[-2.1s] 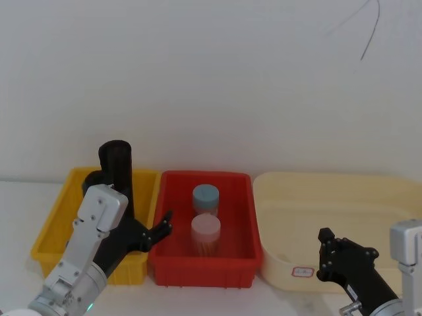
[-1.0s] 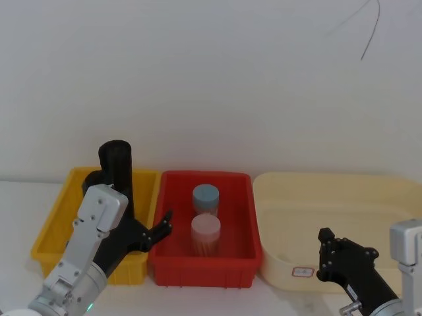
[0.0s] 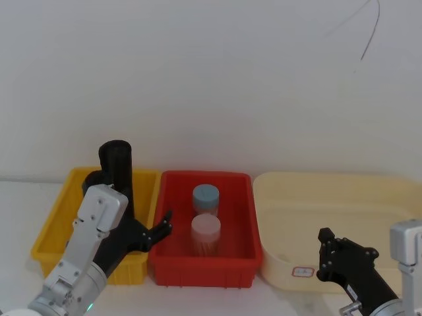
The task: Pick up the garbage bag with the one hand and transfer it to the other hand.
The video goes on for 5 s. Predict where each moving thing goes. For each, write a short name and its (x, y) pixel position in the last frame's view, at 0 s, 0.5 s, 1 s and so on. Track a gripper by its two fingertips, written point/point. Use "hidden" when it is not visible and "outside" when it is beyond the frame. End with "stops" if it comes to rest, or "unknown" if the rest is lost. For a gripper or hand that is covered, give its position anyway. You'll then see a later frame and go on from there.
robot's left gripper: (132, 191)/(172, 214) (131, 191)/(172, 214) (127, 195)/(167, 219) (121, 200)/(161, 224) (117, 207)/(157, 231) (94, 201)/(137, 224) (64, 200)/(109, 220) (65, 204)/(108, 222) (80, 197)/(122, 215) (93, 190)/(130, 205) (105, 187)/(125, 196)

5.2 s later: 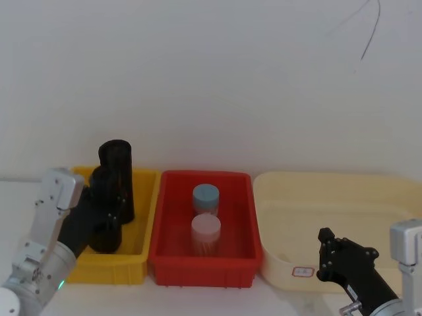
black garbage bag roll: (105, 209) (129, 181) (166, 167) (220, 174) (246, 179) (250, 179) (255, 179) (250, 182) (247, 184) stops
robot's left gripper: (107, 182)/(125, 190) (124, 152)/(140, 160) (168, 137)/(184, 147) (224, 143)/(239, 155) (282, 160)/(297, 172) (287, 161)/(302, 172) (264, 149)/(279, 160) (255, 152)/(269, 163) (252, 154)/(267, 165) stops
robot's right gripper: (322, 231)/(323, 230) (322, 231)/(323, 230) (322, 230)/(323, 230) (322, 231)/(323, 230) (322, 231)/(323, 230) (322, 231)/(323, 230) (321, 230)/(324, 230) (310, 231)/(331, 225) (299, 234)/(339, 222) (284, 237)/(326, 219) (261, 235)/(301, 212)

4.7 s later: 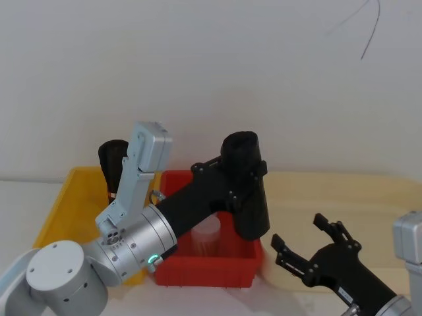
black garbage bag roll: (245, 186) (245, 186) (245, 186) (245, 186) (245, 186) (245, 185) (245, 185) (247, 183) (250, 181) (286, 185) (322, 189)
robot's left gripper: (251, 155)/(266, 166) (251, 155)/(266, 166) (251, 155)/(266, 166) (251, 155)/(265, 166) (251, 155)/(266, 166) (251, 155)/(266, 166) (251, 155)/(266, 166) (247, 152)/(271, 169) (240, 147)/(278, 175) stops
robot's right gripper: (275, 237)/(316, 217) (253, 233)/(292, 208) (243, 229)/(281, 204) (240, 226)/(278, 200) (237, 220)/(274, 195) (232, 215)/(263, 195) (232, 211)/(254, 196) (231, 209)/(252, 194) (237, 207)/(258, 194) (265, 204)/(287, 194) (308, 200)/(331, 194)

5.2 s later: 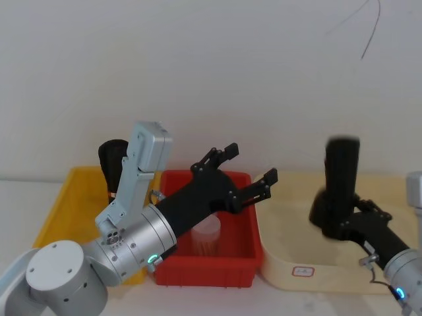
black garbage bag roll: (337, 191) (339, 224) (342, 228) stops
robot's left gripper: (240, 147)/(278, 175) (240, 147)/(277, 175) (218, 140)/(257, 166) (167, 131)/(208, 152) (123, 128)/(167, 146) (110, 127)/(155, 145) (106, 127)/(151, 145) stops
robot's right gripper: (323, 199)/(347, 194) (334, 199)/(375, 194) (315, 198)/(354, 190) (276, 202)/(312, 188) (228, 216)/(262, 196) (210, 220)/(243, 199) (199, 226)/(231, 203) (187, 237)/(217, 211) (185, 234)/(216, 209) (185, 235)/(215, 210) (190, 231)/(211, 214)

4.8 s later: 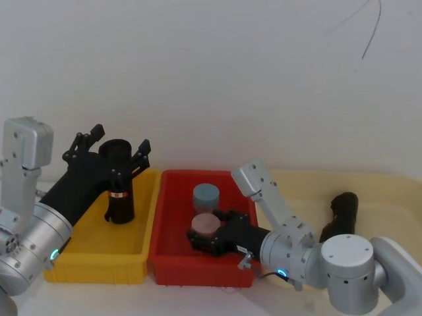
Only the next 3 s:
pink-lidded toothpick jar: (206, 235) (210, 224) (230, 194) (267, 183) (295, 214) (307, 226) (307, 226)
robot's right gripper: (187, 234)/(213, 213) (192, 224)/(213, 208) (211, 182)/(234, 167) (261, 156)/(286, 144) (299, 181)/(325, 172) (303, 189)/(341, 180) (294, 168)/(333, 158)

